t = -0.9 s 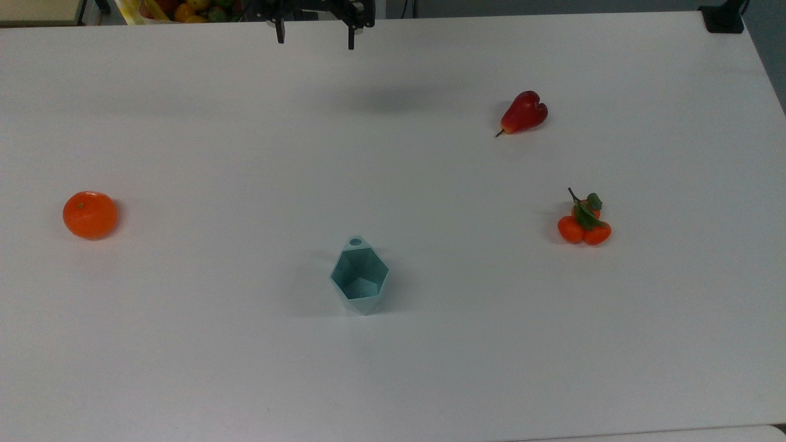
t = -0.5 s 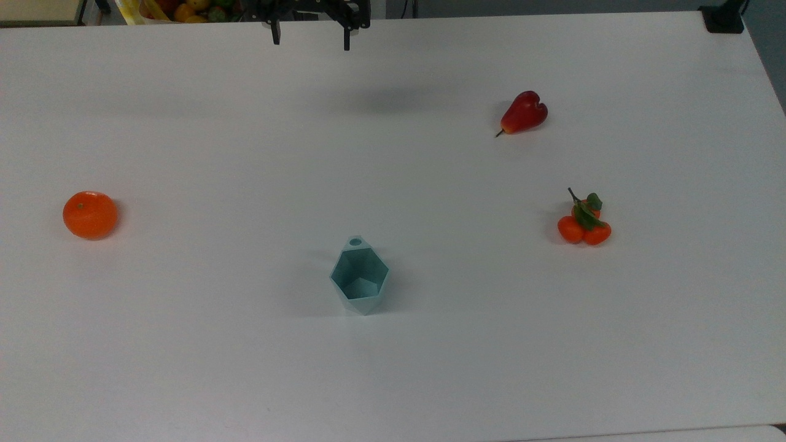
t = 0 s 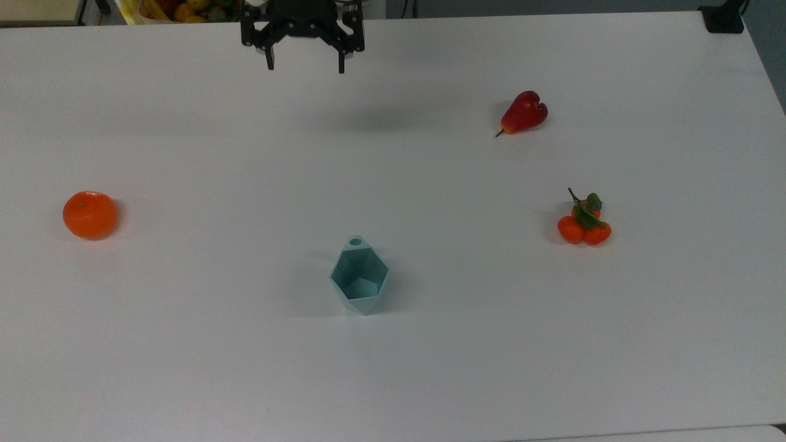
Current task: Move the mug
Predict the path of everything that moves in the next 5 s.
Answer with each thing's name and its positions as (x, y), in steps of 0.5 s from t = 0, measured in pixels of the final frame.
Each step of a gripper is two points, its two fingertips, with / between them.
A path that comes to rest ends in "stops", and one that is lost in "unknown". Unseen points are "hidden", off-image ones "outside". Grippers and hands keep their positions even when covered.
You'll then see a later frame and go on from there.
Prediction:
teal hexagonal mug: (360, 277) (360, 277) (360, 277) (360, 277) (355, 279) (355, 280) (342, 224) (335, 151) (333, 139) stops
gripper: (273, 71)/(338, 74) (282, 158)/(344, 160) (302, 225)/(360, 224) (323, 247)/(379, 247) (339, 255)/(364, 255) (344, 257)/(359, 257) (333, 209)/(349, 210) (328, 123)/(342, 124) (329, 114)/(342, 116) (323, 115)/(343, 117) (299, 92)/(354, 98)

